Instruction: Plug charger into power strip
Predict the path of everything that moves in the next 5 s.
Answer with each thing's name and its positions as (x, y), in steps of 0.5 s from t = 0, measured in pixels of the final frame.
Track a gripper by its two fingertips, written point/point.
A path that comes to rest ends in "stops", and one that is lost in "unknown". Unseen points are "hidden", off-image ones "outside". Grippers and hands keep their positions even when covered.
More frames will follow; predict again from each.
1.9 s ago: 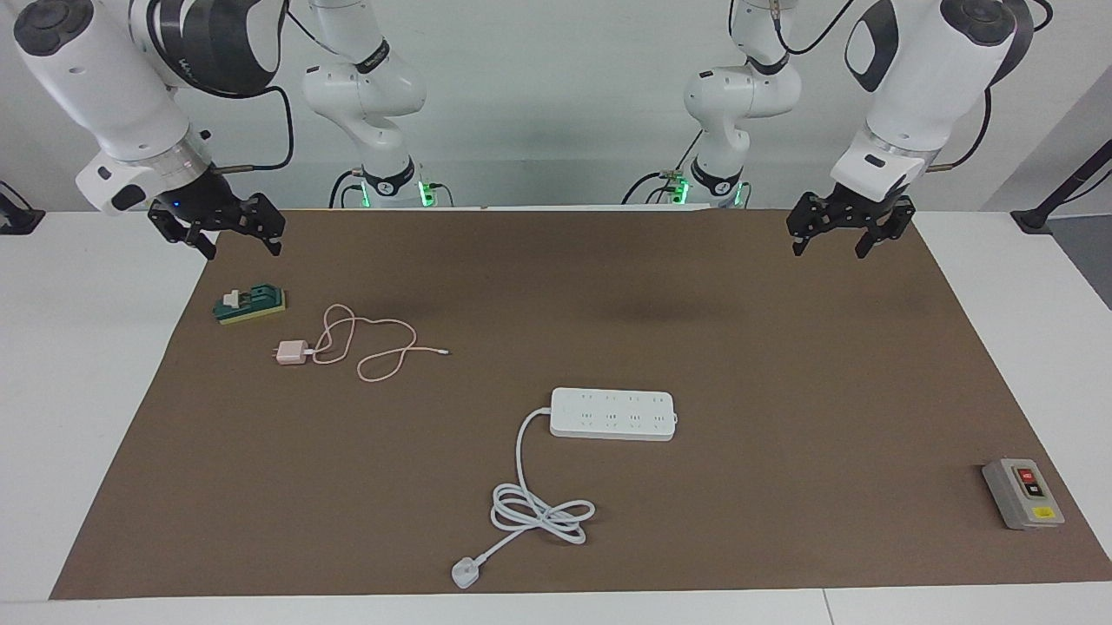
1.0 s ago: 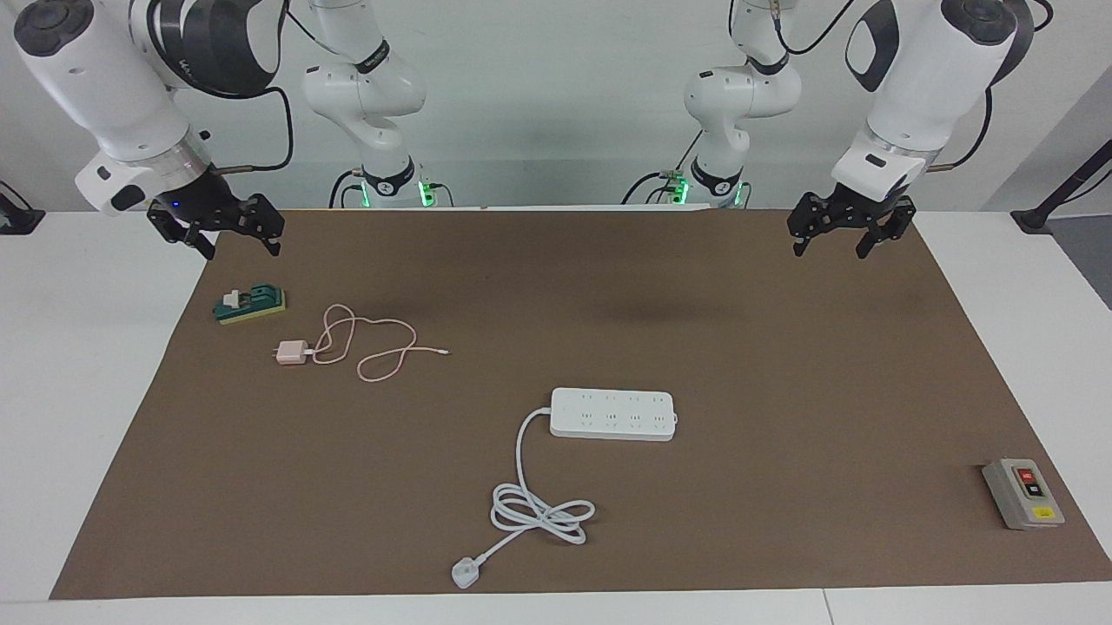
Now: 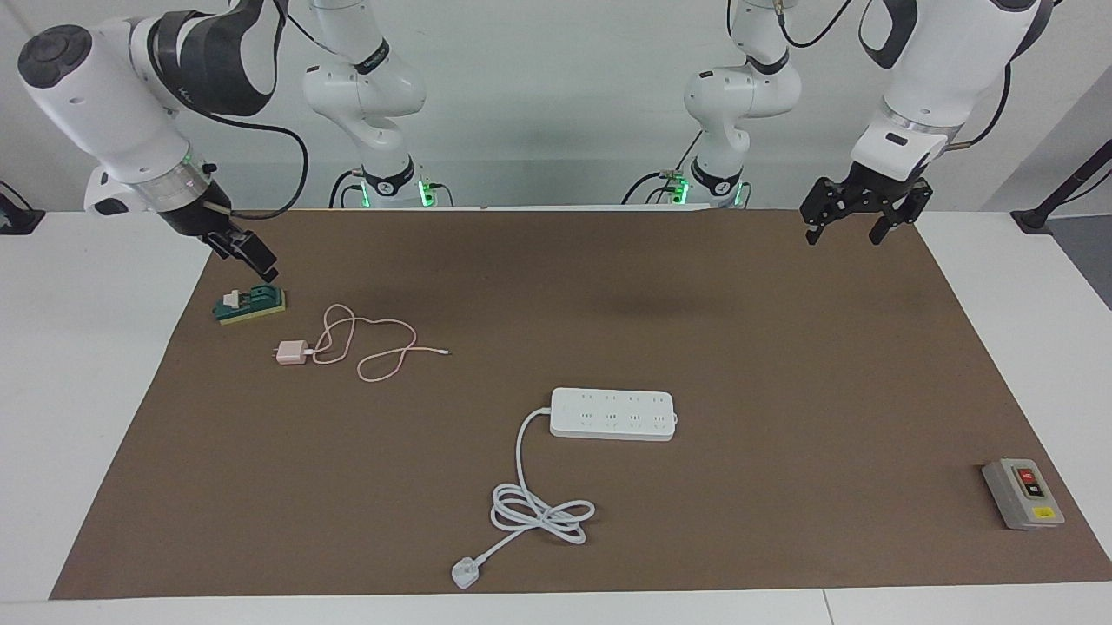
robot's left gripper: (814, 240)/(872, 239) (808, 264)/(864, 259) (809, 257)/(865, 253) (813, 248)/(868, 243) (789, 244)/(838, 251) (789, 236)/(822, 258) (793, 253)/(806, 287) (771, 264)/(775, 300) (688, 292)/(694, 329) (657, 304)/(654, 338) (649, 312)/(646, 344)
robot's right gripper: (229, 255)/(271, 277) (250, 274)/(267, 308) (275, 295)/(274, 338) (268, 309)/(255, 355) (279, 317)/(277, 359) (280, 323)/(282, 363) (283, 326)/(284, 365) (290, 330)/(290, 369) (288, 328)/(287, 366) (288, 329)/(287, 365) (294, 340)/(293, 359)

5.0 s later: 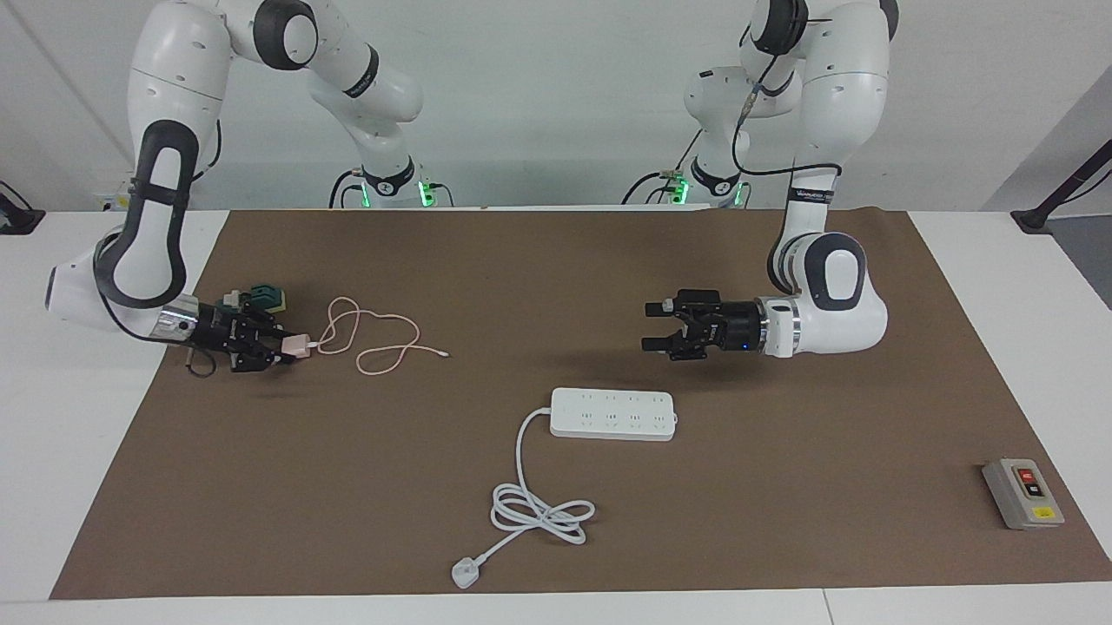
pink charger with cable: (295, 345) (294, 351) (305, 347) (358, 336) (417, 331) (470, 331) (537, 323) (581, 318) stops
robot's left gripper: (649, 312)/(645, 344) (635, 292)/(632, 326) (617, 281)/(613, 313) (600, 275)/(595, 306) (595, 278)/(591, 308) (588, 283)/(585, 312) (587, 290)/(587, 320) (578, 296)/(580, 325) (581, 302)/(583, 332) (592, 307)/(594, 338) (592, 307)/(594, 338)
robot's right gripper: (294, 340)/(293, 359) (293, 344)/(291, 364) (302, 341)/(301, 361) (353, 331)/(353, 353) (416, 323)/(416, 347) (462, 324)/(462, 348) (531, 315)/(532, 339) (574, 309)/(577, 331) stops

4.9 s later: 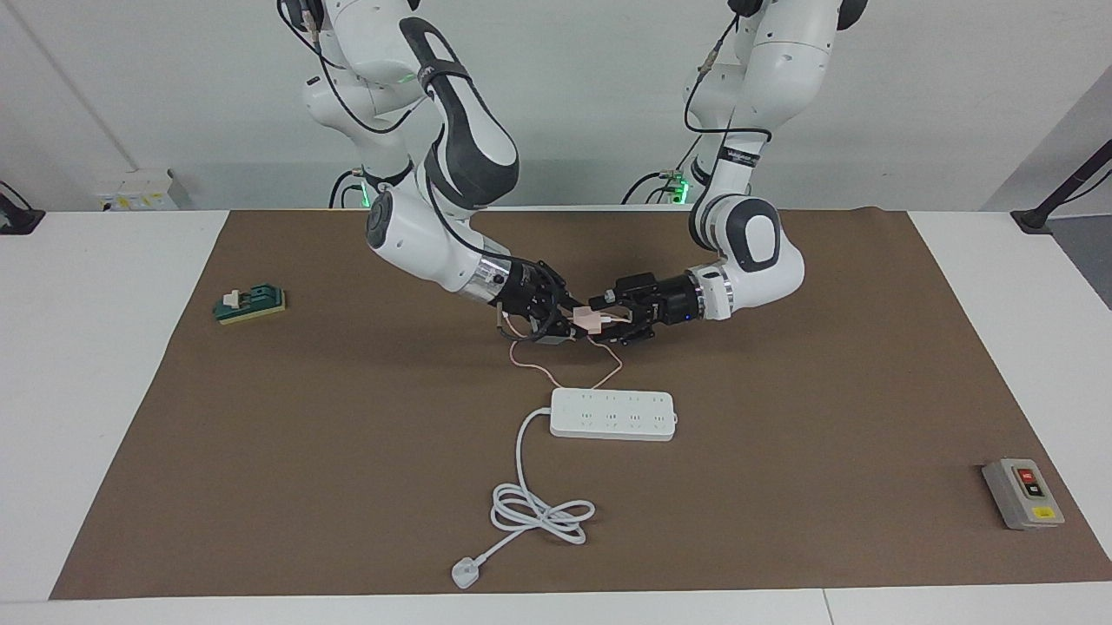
pink charger with cable: (587, 319) (587, 321) (587, 321) (589, 323) (588, 324) (587, 325) (587, 325) (587, 325) (589, 327) (619, 339) (678, 349)
robot's left gripper: (593, 308)/(595, 338) (589, 306)/(592, 337) (586, 309)/(589, 335) (584, 311)/(587, 334) (578, 317)/(580, 329) (579, 317)/(580, 329) (579, 317)/(580, 329) (579, 318)/(581, 330) (581, 319)/(583, 331) (607, 331)/(611, 344) (668, 343)/(675, 353)
robot's right gripper: (581, 310)/(583, 333) (580, 311)/(583, 333) (580, 312)/(582, 334) (581, 312)/(583, 334) (580, 314)/(582, 336) (580, 314)/(582, 336) (580, 314)/(582, 336) (579, 308)/(582, 340) (573, 299)/(577, 342) (504, 283)/(522, 318) (399, 264)/(421, 294)

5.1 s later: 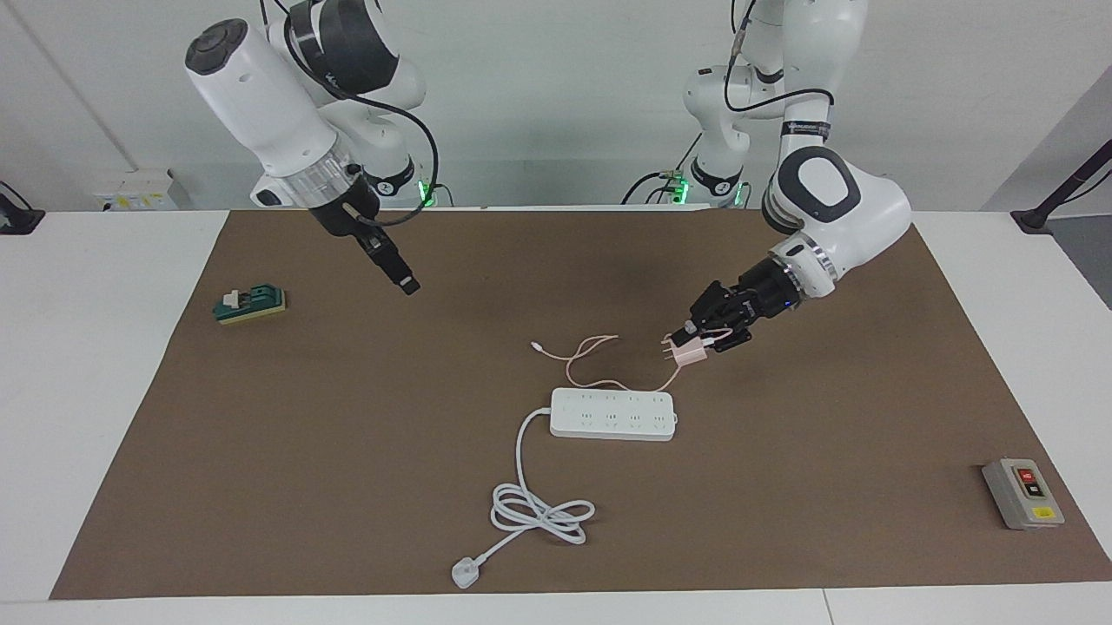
pink charger with cable: (688, 351) (769, 323) (797, 330) (812, 332) (830, 320) (844, 307) (835, 309) (811, 307) (771, 321) (716, 357) (686, 367)
robot's left gripper: (681, 343)/(688, 353) (751, 319)/(766, 320) (781, 329)/(798, 325) (795, 330)/(811, 326) (812, 321)/(826, 314) (826, 310)/(838, 301) (820, 313)/(825, 298) (810, 312)/(811, 296) (763, 328)/(762, 311) (717, 369)/(713, 353) (685, 375)/(678, 359)
robot's right gripper: (389, 257)/(412, 286) (352, 243)/(371, 273) (310, 249)/(341, 275) (285, 250)/(317, 275) (294, 249)/(328, 272) (227, 252)/(275, 263) (214, 252)/(273, 258) (207, 253)/(267, 256) (201, 250)/(262, 253) stops

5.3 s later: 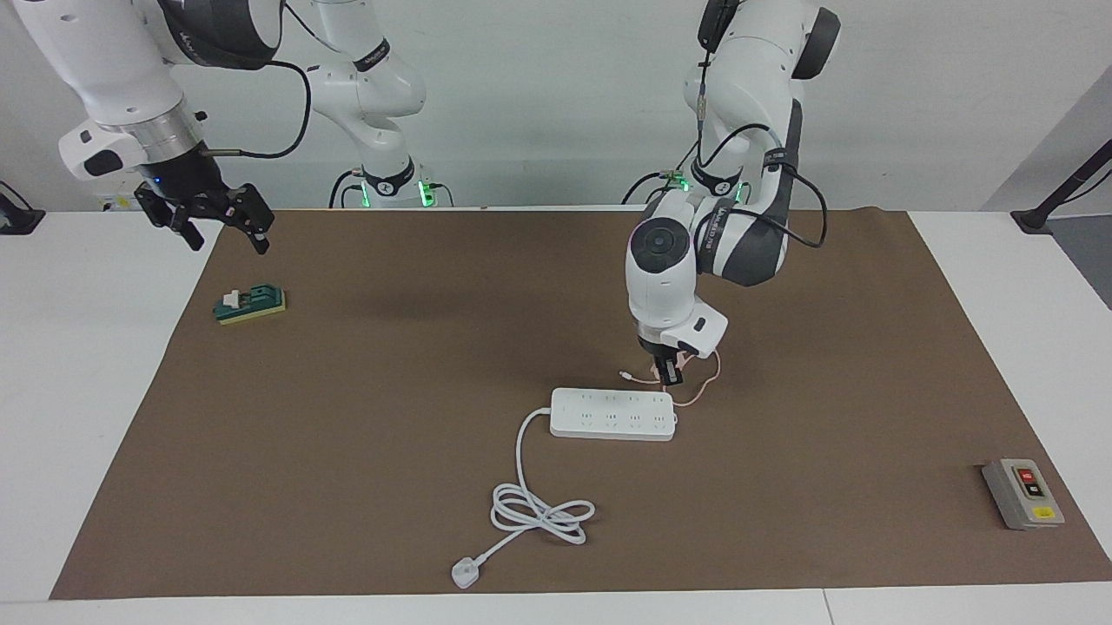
pink charger with cable: (669, 373) (663, 384) (661, 392) (660, 396) stops
robot's left gripper: (666, 379)/(661, 363) (660, 388)/(656, 372) (657, 397)/(654, 381) (657, 400)/(654, 384) stops

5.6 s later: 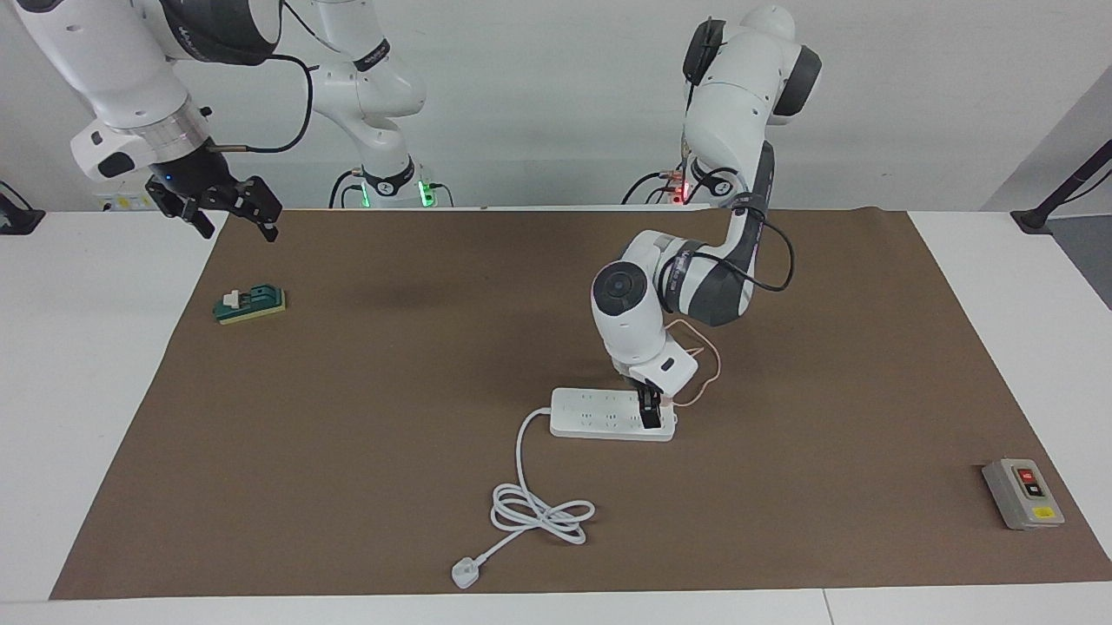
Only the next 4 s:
robot's left gripper: (656, 420)/(651, 375) (689, 396)/(687, 347) (698, 364)/(708, 318) (783, 315)/(814, 278) (861, 278)/(915, 260) (893, 240)/(947, 225) (912, 228)/(961, 210) (909, 226)/(961, 209) (880, 234)/(933, 224)

